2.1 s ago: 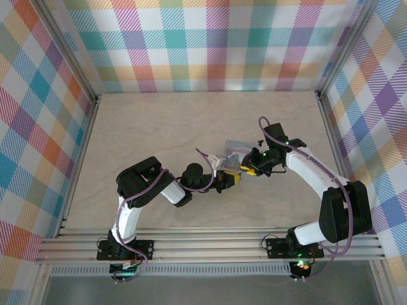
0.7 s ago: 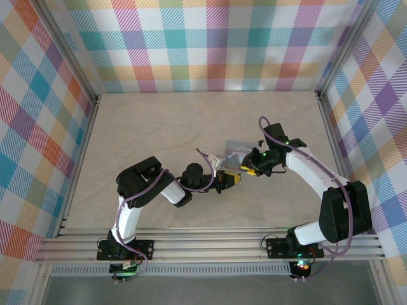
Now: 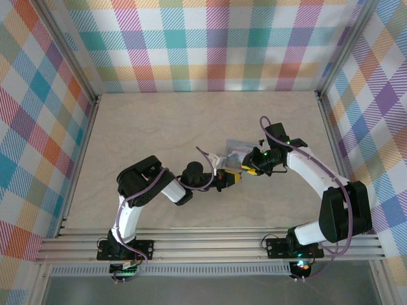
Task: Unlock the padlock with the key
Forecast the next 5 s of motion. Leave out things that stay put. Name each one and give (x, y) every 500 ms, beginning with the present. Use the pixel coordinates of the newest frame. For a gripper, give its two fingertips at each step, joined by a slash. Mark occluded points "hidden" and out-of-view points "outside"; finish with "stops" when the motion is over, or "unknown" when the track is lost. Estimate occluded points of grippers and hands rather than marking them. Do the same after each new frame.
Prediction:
small padlock: (243, 170) (243, 170) (243, 170) (242, 171) (239, 175) (240, 181) (241, 182) (241, 181) (248, 185) (248, 185) (245, 184)
small silver key: (240, 175) (241, 174) (242, 174) (241, 176) (237, 180) (238, 186) hidden (238, 186) (245, 190) hidden (242, 189)
robot's left gripper: (239, 175)/(239, 175) (239, 174)/(239, 174) (241, 172)/(241, 172) (241, 174)/(241, 174) (236, 180)/(236, 180) (239, 188)/(239, 188) (239, 188)/(239, 188) (238, 187)/(238, 187) (246, 193)/(246, 193) (240, 192)/(240, 192) (239, 192)/(239, 192)
robot's right gripper: (243, 167)/(246, 170) (243, 167)/(247, 169) (243, 167)/(246, 169) (242, 168)/(245, 171) (237, 173)/(240, 176) (239, 179)/(243, 181) (239, 180)/(242, 182) (237, 179)/(241, 181) (244, 184)/(248, 186) (240, 184)/(249, 189) (243, 185)/(251, 191)

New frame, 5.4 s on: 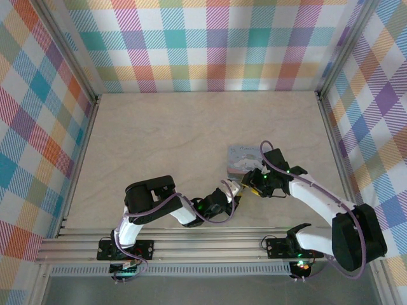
small padlock: (245, 184) (245, 183) (246, 183) (247, 181) (248, 179) (249, 177) (253, 178) (258, 178) (255, 171) (233, 151) (201, 134)
small silver key: (242, 189) (242, 189) (242, 189) (243, 188) (244, 186) (244, 184) (249, 184) (253, 184) (251, 178) (230, 159) (200, 142)
robot's left gripper: (239, 192)/(239, 192) (240, 192)/(240, 192) (239, 192)/(239, 192) (236, 187)/(241, 191) (226, 186)/(232, 191) (223, 186)/(229, 191) (220, 185)/(228, 190) (201, 172)/(223, 182) (176, 167)/(200, 172) (154, 168)/(178, 168) (151, 174)/(174, 172)
robot's right gripper: (243, 183)/(251, 189) (244, 184)/(249, 188) (245, 185)/(246, 185) (247, 185)/(247, 186) (250, 178)/(251, 179) (249, 178)/(249, 178) (254, 179)/(254, 179) (259, 179)/(259, 179) (260, 170)/(260, 170) (233, 152)/(234, 152) (197, 135)/(197, 135)

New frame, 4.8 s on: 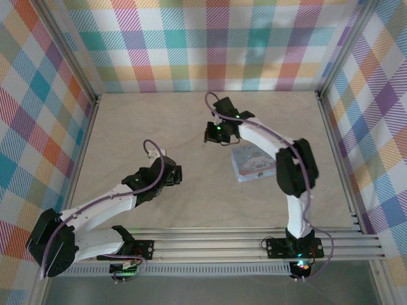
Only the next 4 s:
small padlock: (207, 135) (193, 133) stops
small silver key: (205, 143) (192, 141) stops
robot's left gripper: (151, 170)/(175, 169) (151, 176)/(174, 173) (150, 178)/(173, 174) (141, 160)/(165, 158) (125, 150)/(149, 149) (121, 156)/(144, 152) (129, 154)/(151, 152) (128, 151)/(149, 149) (129, 151)/(150, 149)
robot's right gripper: (207, 138)/(207, 139) (193, 134)/(193, 134) (191, 134)/(202, 135) (216, 126)/(239, 123) (274, 149)/(297, 152) (276, 148)/(298, 152) (275, 145)/(297, 147) stops

